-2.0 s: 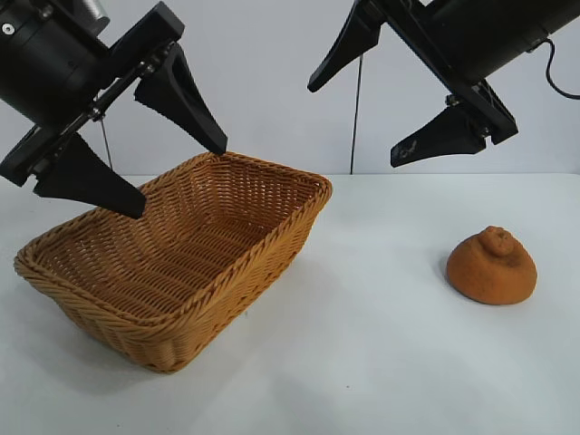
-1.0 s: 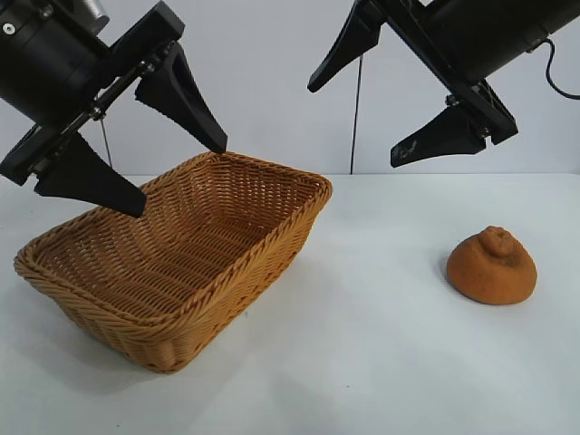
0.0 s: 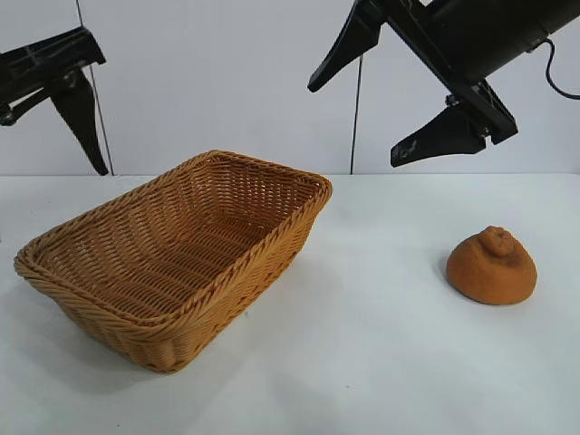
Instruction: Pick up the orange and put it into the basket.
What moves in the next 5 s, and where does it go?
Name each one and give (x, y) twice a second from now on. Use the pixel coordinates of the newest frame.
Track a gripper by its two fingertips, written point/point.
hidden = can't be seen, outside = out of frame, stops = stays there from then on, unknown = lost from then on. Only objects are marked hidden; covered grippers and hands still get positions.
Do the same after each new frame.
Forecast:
brown wicker basket: (173, 258) (173, 258) (173, 258) (173, 258) (173, 258) (197, 252) (230, 233) (248, 232) (263, 255) (266, 273) (266, 273)
robot's left gripper: (12, 229)/(89, 188) (6, 263)/(82, 225) (20, 342)/(88, 288) (55, 328)/(114, 276) (79, 378)/(132, 331) (106, 336)/(114, 329) (115, 259)/(123, 254) (124, 244)/(132, 242) (140, 271)/(148, 269) (134, 294)/(168, 286) (91, 182)/(150, 174)

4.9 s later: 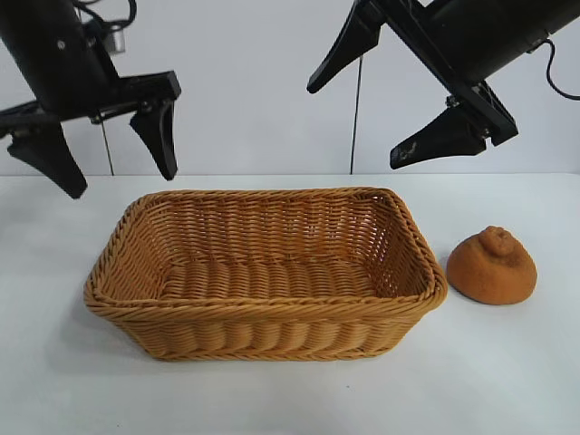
orange with knobbed top: (491, 267) (491, 267) (491, 267) (491, 267) (491, 267) (491, 267) (491, 267) (491, 267) (491, 267) (492, 266) (501, 233)
robot's left gripper: (106, 207)/(165, 196) outside/(16, 142) outside outside stops
robot's right gripper: (328, 115)/(379, 159) (328, 115)/(379, 160) (327, 116)/(378, 161) (326, 119)/(378, 164) (326, 119)/(378, 164) (326, 124)/(378, 169) (378, 139)/(440, 167) (513, 136)/outside (504, 171)/(570, 185) (480, 256)/(541, 267) (493, 273)/(515, 277)

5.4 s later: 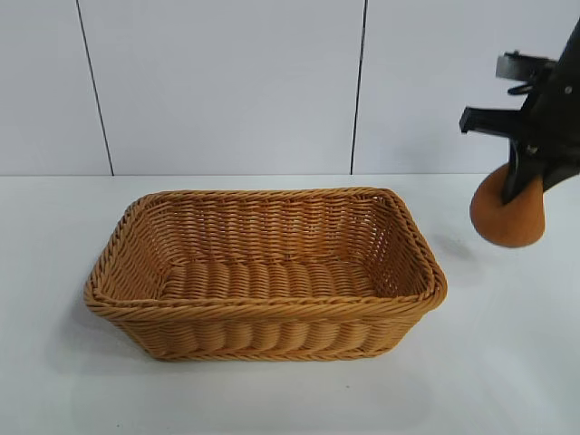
orange with knobbed top: (508, 205) (479, 119) (317, 147) (260, 237) (261, 270) stops
robot's right gripper: (513, 214)/(516, 215) (489, 121)/(492, 122) (323, 134)/(327, 135) (255, 242)/(258, 243) (239, 262)/(277, 266) (251, 189)/(310, 188) (399, 138)/(455, 134) (522, 136)/outside (576, 219)/outside outside outside

